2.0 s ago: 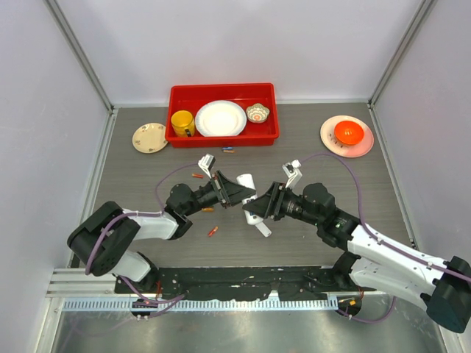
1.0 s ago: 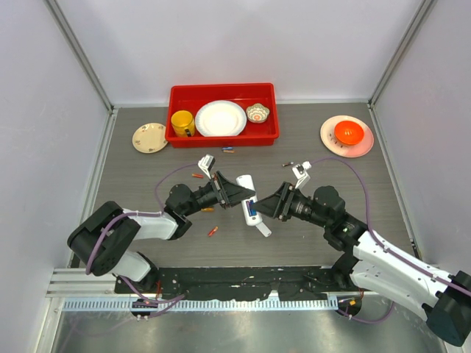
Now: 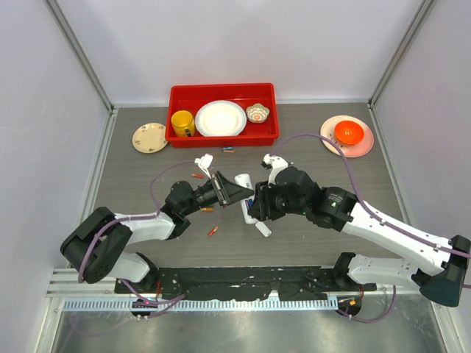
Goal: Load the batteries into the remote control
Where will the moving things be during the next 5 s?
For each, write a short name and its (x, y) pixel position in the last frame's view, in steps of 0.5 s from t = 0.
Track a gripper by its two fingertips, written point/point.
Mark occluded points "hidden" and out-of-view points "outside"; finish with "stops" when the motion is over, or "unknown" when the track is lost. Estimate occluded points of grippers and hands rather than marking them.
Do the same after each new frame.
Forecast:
white remote control: (247, 199) (246, 199) (245, 199) (245, 198) (245, 197) (246, 195) (247, 195) (240, 199) (237, 203) stops
blue battery: (251, 206) (250, 207) (250, 206) (250, 205) (249, 203) (251, 198) (256, 187) hidden hidden (272, 210) (272, 210)
robot's left gripper: (252, 192)/(253, 191) (251, 193)/(253, 192) (251, 192)/(252, 191) (250, 192)/(252, 191) (250, 190)/(252, 189) (251, 189)/(252, 188) (252, 188)/(252, 187) (244, 191)/(245, 190) (242, 196)/(243, 196) stops
robot's right gripper: (250, 211)/(259, 207) (248, 211)/(258, 207) (251, 209)/(256, 207) (252, 208)/(256, 206) (251, 205)/(257, 203) (253, 202)/(254, 202) (256, 191)/(257, 191) (275, 208)/(275, 208) (272, 211)/(275, 210) (270, 208)/(277, 207) (272, 206)/(273, 206)

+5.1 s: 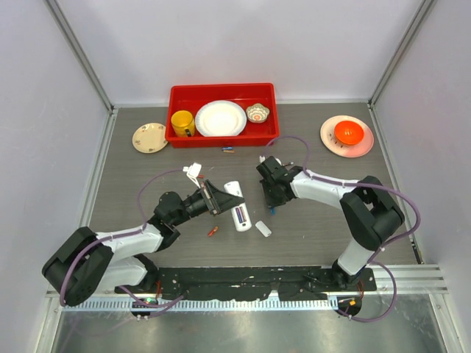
white remote control: (238, 206) (244, 199) (246, 196) stops
blue battery: (272, 210) (263, 200) (258, 203) (254, 203) stops
robot's left gripper: (242, 199)/(243, 199) (248, 191)/(249, 190) (251, 188)/(251, 187) stops
robot's right gripper: (272, 205)/(273, 205) (263, 191)/(263, 190) (258, 197)/(259, 196) (254, 194)/(255, 194) (252, 196)/(253, 196) (249, 200)/(252, 198) (247, 202)/(253, 199) (253, 199)/(260, 196) (253, 199)/(262, 195) (253, 195)/(266, 191) (255, 200)/(267, 197)

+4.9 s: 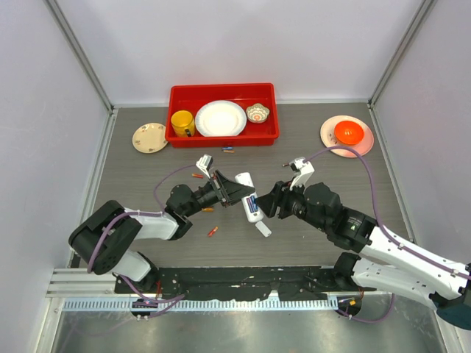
robot's right gripper: (256, 199)/(267, 196) (254, 201)/(265, 198) (253, 201)/(265, 197) (250, 198)/(262, 197) (252, 192)/(262, 193) (250, 193)/(259, 195) (250, 195)/(258, 196) (249, 198)/(255, 199) (247, 200)/(254, 201) (247, 195)/(255, 196) (253, 187)/(260, 189)

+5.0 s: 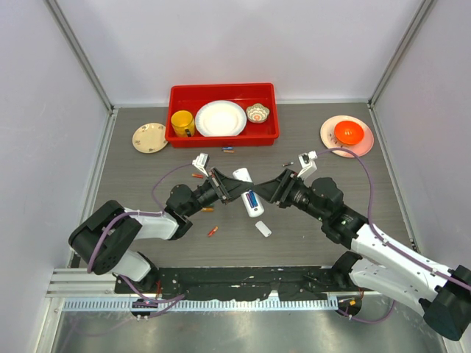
white remote control: (248, 193) (248, 193) (248, 193) (248, 193) (248, 193) (246, 195) (241, 201) (235, 207) (228, 212) (226, 215) (226, 216)
blue battery: (253, 199) (253, 199) (253, 199) (253, 200) (253, 200) (251, 202) (246, 208) (240, 214) (232, 220) (231, 223) (230, 225)
robot's left gripper: (252, 185)/(253, 184) (252, 185)/(253, 184) (252, 185)/(253, 184) (252, 185)/(253, 184) (252, 185)/(252, 183) (252, 185)/(252, 184) (251, 186)/(251, 185) (239, 200)/(240, 199) (232, 204)/(232, 204) (230, 207)/(231, 207) (230, 208)/(230, 208)
robot's right gripper: (253, 187)/(260, 189) (251, 189)/(258, 191) (252, 189)/(257, 192) (252, 191)/(256, 192) (252, 191)/(255, 193) (252, 193)/(256, 195) (253, 188)/(259, 190) (266, 195)/(278, 194) (258, 227)/(272, 219) (260, 232)/(272, 224) (261, 234)/(270, 228)

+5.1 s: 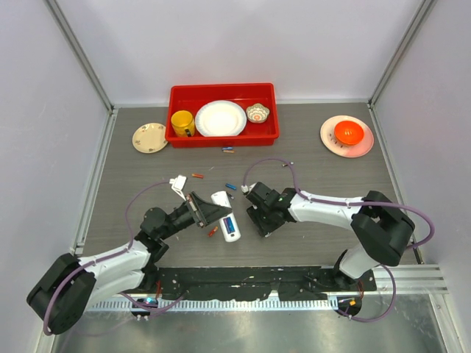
white remote control: (226, 216) (228, 210) (236, 205) (241, 203) (242, 203) stops
blue battery: (230, 225) (233, 219) (242, 212) hidden hidden hidden hidden hidden hidden hidden hidden
white battery cover: (263, 229) (261, 211) (255, 208) (249, 210) stops
robot's left gripper: (230, 208)/(230, 208) (232, 203)/(233, 203) (240, 194)/(241, 192) (244, 196)/(246, 194) (245, 194)/(246, 193) (246, 196)/(247, 194) (247, 196)/(248, 195) stops
robot's right gripper: (261, 234)/(270, 229) (261, 219)/(268, 216) (260, 210)/(267, 207) (247, 221)/(254, 217) (247, 221)/(253, 218) (248, 217)/(254, 214) stops

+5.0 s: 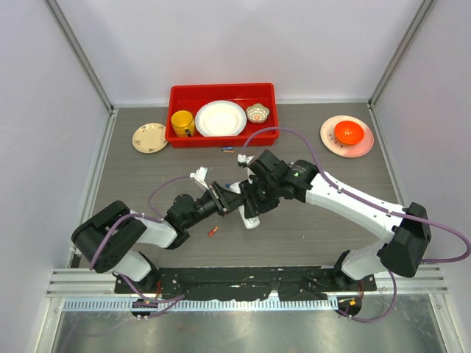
robot's right gripper: (247, 216)/(256, 212) (241, 214)/(256, 207) (247, 200)/(265, 193) (258, 205)/(273, 203) (251, 211)/(260, 210) (249, 214)/(255, 213) (248, 212)/(252, 212) (246, 210)/(250, 211) (245, 210)/(247, 210) (244, 211)/(247, 212) (247, 216)/(251, 216)

